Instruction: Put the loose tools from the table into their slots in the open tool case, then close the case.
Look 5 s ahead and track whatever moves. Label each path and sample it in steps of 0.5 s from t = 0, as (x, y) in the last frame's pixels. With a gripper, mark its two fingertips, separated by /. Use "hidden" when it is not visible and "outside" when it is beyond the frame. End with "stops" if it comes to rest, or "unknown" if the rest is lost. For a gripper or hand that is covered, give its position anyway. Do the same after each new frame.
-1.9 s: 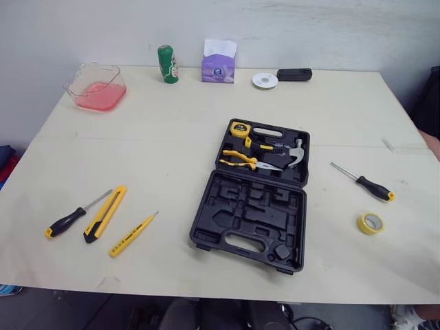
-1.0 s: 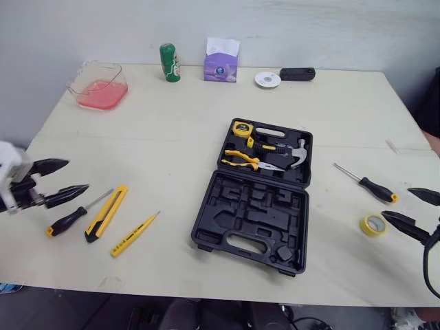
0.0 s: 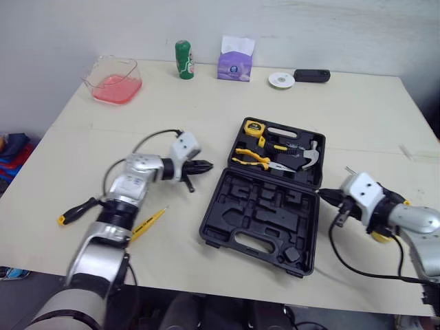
black plastic tool case: (265, 197) (260, 192) (254, 208) (243, 220) (239, 220) (238, 222) stops
black and yellow flathead screwdriver: (87, 206) (85, 206) (80, 209) (80, 209) (81, 208) (81, 210) stops
black and yellow Phillips screwdriver: (382, 190) (380, 188) (375, 186) (375, 186) (376, 186) (375, 187) (373, 188) (373, 189) hidden (371, 187) (373, 188)
yellow voltage tester pen: (143, 228) (142, 228) (137, 230) (137, 230) (138, 230) (138, 231) stops
left gripper: (212, 164)/(213, 166) (223, 165)/(222, 168) (207, 185)/(206, 190) (195, 197)/(192, 202) (188, 192)/(188, 195) outside outside (0, 201)/(25, 222) (28, 201)/(48, 224) (63, 205)/(76, 229) (70, 212)/(81, 234)
right gripper: (317, 190)/(316, 192) (310, 190)/(310, 192) (300, 195)/(300, 197) (287, 204)/(288, 207) (296, 206)/(295, 209) outside outside (380, 154)/(353, 183) (319, 163)/(308, 206) (274, 174)/(272, 225) (274, 172)/(270, 222)

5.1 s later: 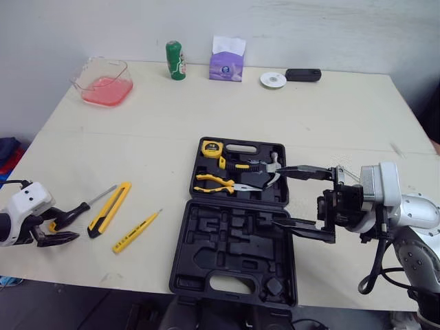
black and yellow flathead screwdriver: (78, 211) (79, 213) (78, 175) (152, 192) (225, 208) (229, 210) (230, 208) (233, 210) (234, 211) (228, 213) (228, 213)
black and yellow Phillips screwdriver: (373, 188) (372, 187) hidden hidden (380, 190) (382, 191) stops
yellow voltage tester pen: (136, 232) (135, 232) (139, 230) (140, 230) (140, 230) (142, 228) stops
left gripper: (69, 214)/(80, 235) (72, 217)/(78, 226) (71, 179)/(78, 190) (140, 191)/(143, 203) (209, 204)/(208, 215) (216, 205)/(212, 216) (217, 203)/(214, 214) (221, 205)/(217, 216) (226, 205)/(223, 216) (235, 208)/(235, 218) (232, 206)/(232, 212)
right gripper: (275, 171)/(271, 221) (271, 166)/(266, 216) (289, 166)/(280, 210) (298, 173)/(290, 214) (308, 179)/(300, 219) (318, 202)/(311, 242) (318, 200)/(309, 240) (317, 199)/(309, 239) (316, 199)/(307, 239) (312, 198)/(303, 238) (313, 198)/(303, 238)

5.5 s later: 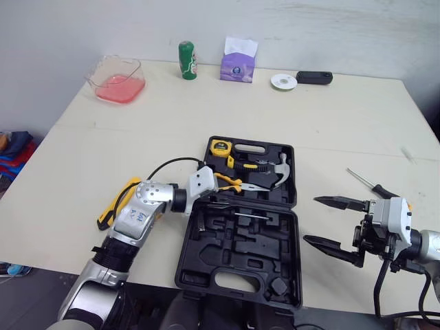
black and yellow Phillips screwdriver: (384, 192) (384, 192) (385, 195) (382, 196) (387, 197) (388, 195) (382, 191) (380, 190) (375, 187) (377, 188) (372, 185)
yellow voltage tester pen: (144, 227) (144, 227) (146, 229) hidden (148, 232) (147, 230) (142, 233) (144, 233) (140, 235) stops
left gripper: (230, 204)/(229, 207) (229, 206)/(228, 209) (233, 211)/(231, 215) (238, 215)/(235, 219) (224, 183)/(223, 193) (127, 187)/(141, 205) (20, 212)/(46, 225) (7, 203)/(40, 211) (91, 173)/(114, 192) (174, 157)/(186, 191) (197, 167)/(207, 206)
right gripper: (313, 199)/(302, 237) (313, 197)/(302, 235) (311, 196)/(301, 234) (310, 196)/(299, 234) (335, 190)/(318, 223) (407, 206)/(390, 230) outside outside (439, 210)/(432, 230) (413, 180)/(387, 195) (395, 185)/(375, 199)

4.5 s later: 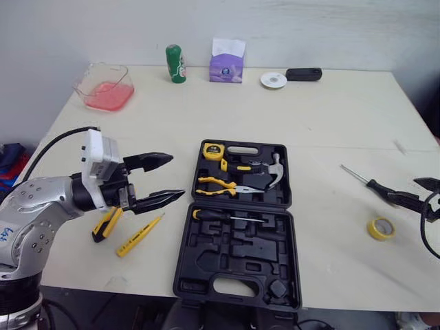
black and yellow Phillips screwdriver: (377, 188) (372, 185) (370, 186) (371, 175) (305, 186) (262, 222) (248, 229) stops
left gripper: (174, 157)/(186, 191) (197, 167)/(207, 206) (201, 167)/(208, 207) (210, 166)/(216, 210) (190, 193)/(191, 236) (172, 215)/(174, 257) (167, 223)/(171, 265) (169, 223)/(173, 265) (169, 216)/(174, 258) (170, 210)/(175, 251) (171, 205)/(176, 246)
right gripper: (413, 180)/(387, 195) (395, 185)/(375, 199) (377, 188)/(367, 197) (377, 176)/(366, 186) (316, 184)/(309, 200) (273, 217)/(274, 233) (260, 223)/(262, 237) (258, 221)/(260, 233) (257, 218)/(258, 229) (256, 214)/(257, 224) (253, 214)/(253, 222)

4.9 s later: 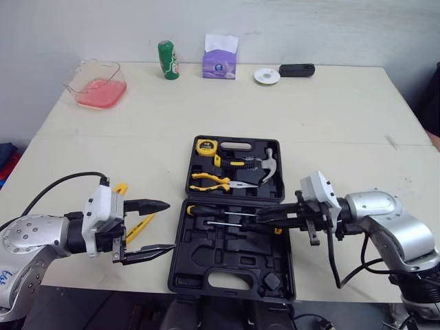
yellow voltage tester pen: (133, 232) (133, 232) (133, 232) (133, 234) (133, 235) (133, 237) stops
left gripper: (170, 205)/(176, 245) (173, 207)/(177, 248) (170, 211)/(175, 251) (159, 212)/(164, 251) (160, 208)/(165, 247) (130, 195)/(144, 228) outside outside (0, 194)/(14, 203) (78, 206)/(100, 230) (105, 231)/(125, 254)
right gripper: (256, 212)/(256, 220) (244, 224)/(243, 229) (241, 224)/(241, 228) (240, 224)/(239, 230) (239, 227)/(238, 232) (289, 193)/(287, 203) outside outside (424, 164)/(388, 178) (315, 157)/(302, 192) (270, 189)/(274, 240)

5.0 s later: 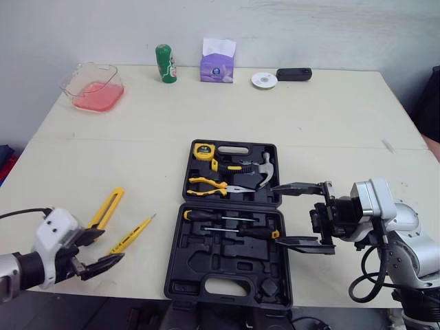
yellow voltage tester pen: (130, 238) (129, 239) (143, 219) (157, 200) (178, 203) (205, 232) (209, 236) stops
left gripper: (105, 231)/(125, 254) (119, 232)/(137, 256) (135, 214)/(148, 234) (152, 196)/(158, 211) (172, 198)/(173, 212) (197, 225)/(195, 239) (203, 230)/(202, 242) (206, 230)/(204, 243) (209, 229)/(207, 246) (213, 224)/(210, 244) (219, 205)/(212, 226)
right gripper: (270, 189)/(274, 240) (269, 195)/(274, 243) (279, 196)/(280, 241) (289, 197)/(286, 239) (297, 198)/(292, 237) (300, 202)/(294, 243) (297, 204)/(291, 246) (296, 199)/(289, 241) stops

